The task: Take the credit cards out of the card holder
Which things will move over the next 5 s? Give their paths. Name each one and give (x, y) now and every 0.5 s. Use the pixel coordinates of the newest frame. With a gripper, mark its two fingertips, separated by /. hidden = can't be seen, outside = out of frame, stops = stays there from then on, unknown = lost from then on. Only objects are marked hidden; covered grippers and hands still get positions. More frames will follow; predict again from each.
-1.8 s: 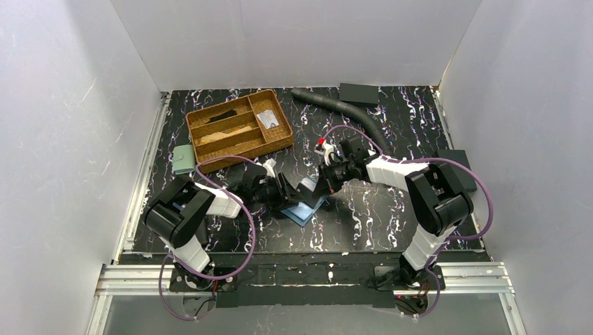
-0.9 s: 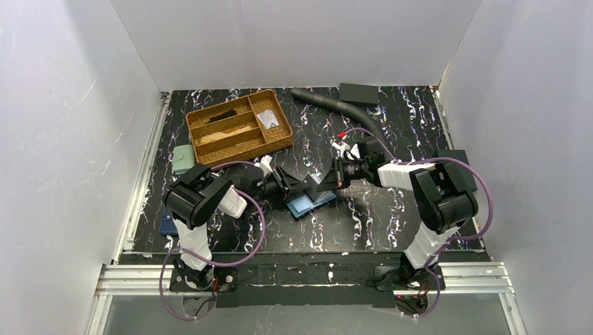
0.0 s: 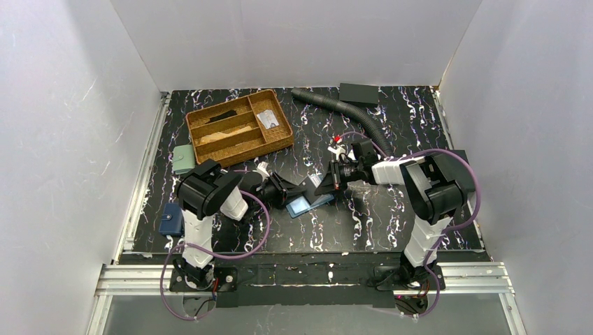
black credit card with chip: (310, 189) (310, 190) (309, 191) (309, 192) (308, 192) (306, 192) (304, 193) (299, 198) (296, 200) (300, 197) (308, 192)
robot's left gripper: (304, 192)/(305, 189) (304, 192)/(304, 191) (303, 199)/(303, 199) (302, 199)/(304, 196) (303, 195)/(306, 191) (303, 190)/(304, 189) (299, 195)/(299, 194) (292, 201)/(292, 200) (289, 203)/(289, 203) (298, 195)/(298, 195) (302, 192)/(303, 192)
robot's right gripper: (315, 193)/(315, 193) (312, 195)/(315, 196) (316, 194)/(319, 194) (318, 194)/(318, 194) (316, 192)/(316, 192) (317, 192)/(317, 192) (319, 194)/(319, 194) (320, 194)/(320, 194) (323, 190)/(326, 189) (315, 198)/(317, 192) (312, 193)/(312, 193)

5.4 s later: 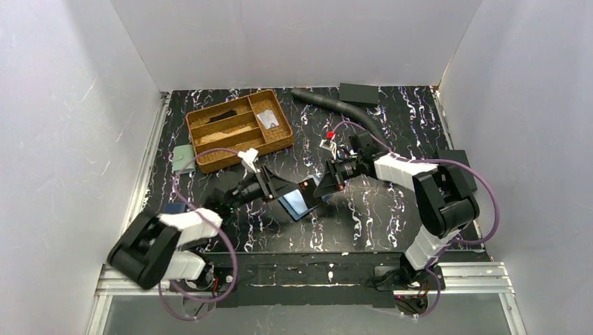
black credit card with chip: (309, 192) (312, 170) (308, 152) (307, 155) (304, 159) (275, 140) (241, 113) (230, 104) (227, 105) (225, 106) (223, 110)
robot's left gripper: (293, 187)/(298, 185) (248, 164)/(269, 168) (274, 148)/(290, 163) (290, 149)/(299, 160) (300, 157)/(300, 158) (263, 130)/(263, 130) (225, 100)/(225, 100) (221, 96)/(221, 96) (220, 101)/(220, 101) (218, 102)/(218, 102) (215, 110)/(216, 109)
robot's right gripper: (313, 195)/(313, 195) (321, 166)/(321, 166) (309, 159)/(309, 159) (309, 159)/(309, 159) (307, 162)/(307, 162) (328, 157)/(330, 143) (333, 177)/(338, 164) (336, 162)/(341, 147) (344, 174)/(347, 159) (341, 167)/(347, 151) (341, 167)/(347, 151)

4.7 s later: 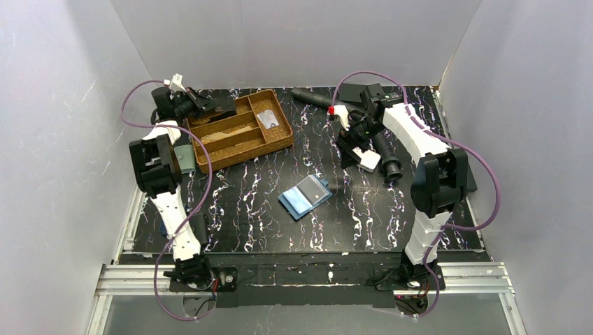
robot's left gripper: (218, 102)/(218, 102) (216, 110)/(216, 110) (208, 119)/(213, 111) (188, 113)/(204, 98) (231, 166)/(243, 155) (255, 194)/(265, 186) (284, 201)/(299, 193) (297, 194)/(305, 189) (300, 197)/(307, 192) stops
robot's right gripper: (341, 167)/(347, 151) (341, 167)/(347, 151) (342, 168)/(348, 152) (345, 168)/(350, 149) (347, 199)/(351, 183) (335, 195)/(340, 183) (321, 190)/(325, 186) (315, 186)/(318, 185) stops

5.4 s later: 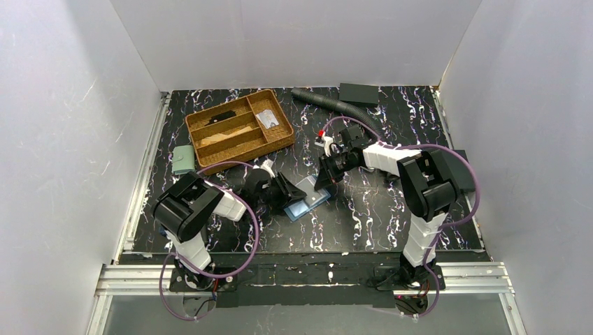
plain black credit card: (309, 192) (309, 192) (309, 192) (309, 192) (309, 192) (308, 192) (307, 192) (306, 193) (301, 195) (297, 196) (293, 198)
robot's left gripper: (301, 197)/(305, 193) (301, 196)/(301, 195) (301, 195)/(302, 194) (302, 195)/(302, 194) (302, 195)/(302, 194) (301, 196)/(303, 194) (301, 196)/(311, 184) (301, 196)/(311, 183) (300, 196)/(307, 187) (293, 198)/(296, 194) (290, 200)/(292, 199)
robot's right gripper: (314, 189)/(315, 189) (312, 192)/(314, 190) (313, 192)/(317, 190) (312, 192)/(317, 189) (311, 192)/(316, 189) (309, 189)/(313, 190) (308, 187)/(311, 189) (301, 198)/(303, 200) (302, 200)/(305, 200) (307, 199)/(310, 199) (308, 199)/(310, 199)

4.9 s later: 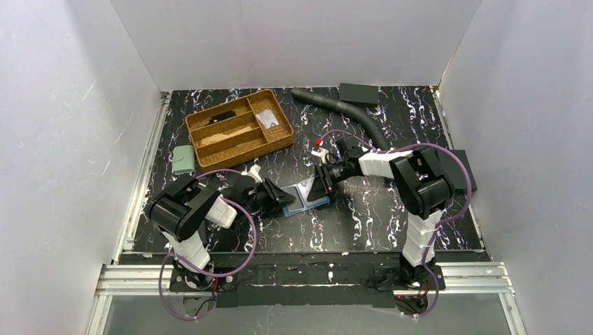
blue card holder: (305, 196) (305, 195) (307, 191) (308, 190) (309, 189) (309, 189) (309, 188) (309, 187) (307, 189) (295, 198) (289, 200)
plain black credit card: (293, 198) (294, 196) (301, 189) (304, 188) (306, 188) (306, 187) (305, 186) (305, 186) (305, 187) (309, 190) (312, 193)
robot's left gripper: (292, 199)/(294, 197) (291, 200)/(291, 200) (297, 195)/(297, 194) (302, 191)/(302, 191) (305, 191)/(305, 191) (306, 190)/(306, 190) (305, 189)/(305, 189) (300, 188)/(301, 187) (298, 188)/(299, 188) (294, 189)/(294, 189) (288, 195)/(288, 194)
robot's right gripper: (308, 199)/(310, 199) (308, 198)/(310, 198) (311, 195)/(312, 193) (311, 190)/(313, 189) (311, 187)/(312, 187) (312, 185)/(312, 185) (313, 186)/(313, 186) (313, 186)/(313, 186) (312, 187)/(312, 187) (315, 189)/(315, 189) (318, 191)/(318, 191)

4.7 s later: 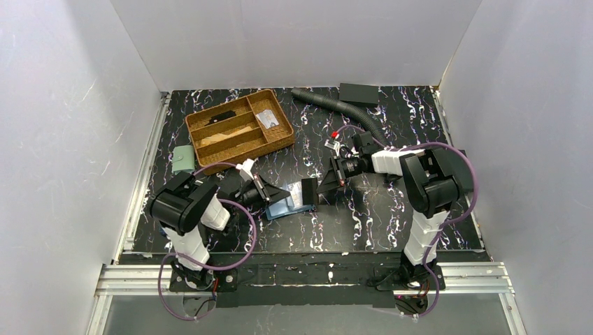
plain black credit card: (309, 192) (313, 193) (316, 191) (324, 190) (330, 188) (334, 184) stops
robot's left gripper: (290, 193)/(290, 192) (281, 200)/(281, 199) (259, 202)/(273, 195) (267, 201)/(276, 191) (286, 204)/(293, 189) (295, 197)/(301, 177) (305, 188)/(314, 163) (312, 197)/(323, 171) (321, 191)/(330, 168) (326, 189)/(335, 170) (327, 187)/(334, 175)
robot's right gripper: (317, 191)/(317, 191) (321, 192)/(321, 192) (324, 190)/(324, 190) (333, 189)/(333, 189) (339, 185)/(339, 185) stops

